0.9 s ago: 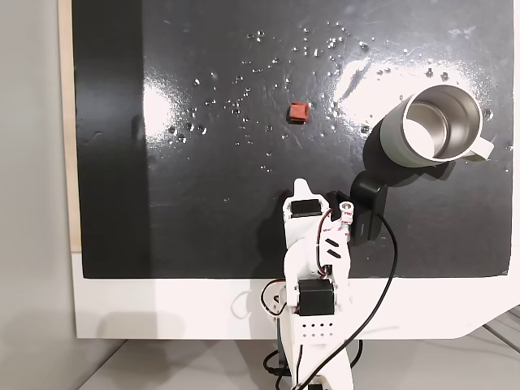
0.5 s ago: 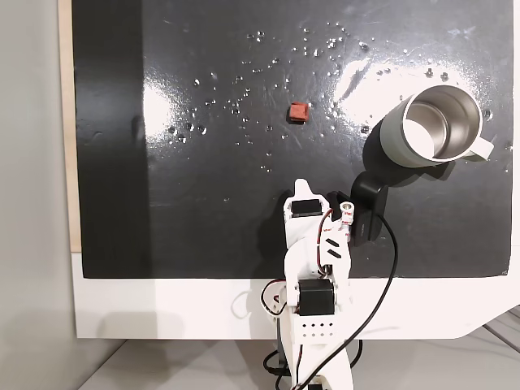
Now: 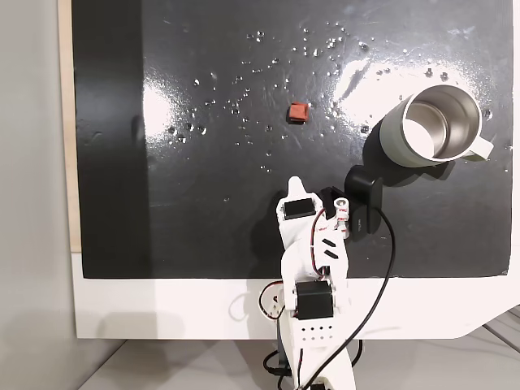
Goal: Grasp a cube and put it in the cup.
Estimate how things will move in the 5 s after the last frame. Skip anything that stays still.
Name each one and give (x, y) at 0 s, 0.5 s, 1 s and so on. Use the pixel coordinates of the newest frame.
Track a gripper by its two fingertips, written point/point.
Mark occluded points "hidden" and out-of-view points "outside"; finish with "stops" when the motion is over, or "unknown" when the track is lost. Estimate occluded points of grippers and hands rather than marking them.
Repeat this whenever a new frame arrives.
small red cube: (299, 112) (299, 112) hidden hidden hidden hidden hidden hidden hidden hidden (427, 128)
gripper: (301, 181)/(301, 181) (293, 148)/(293, 148) (293, 118)/(293, 118) (297, 112)/(297, 111) (307, 123)/(312, 96) (308, 126)/(313, 101) (302, 121)/(305, 97) (303, 121)/(303, 116) (305, 102)/(305, 97) (324, 100)/(325, 94) (406, 124)/(409, 118)

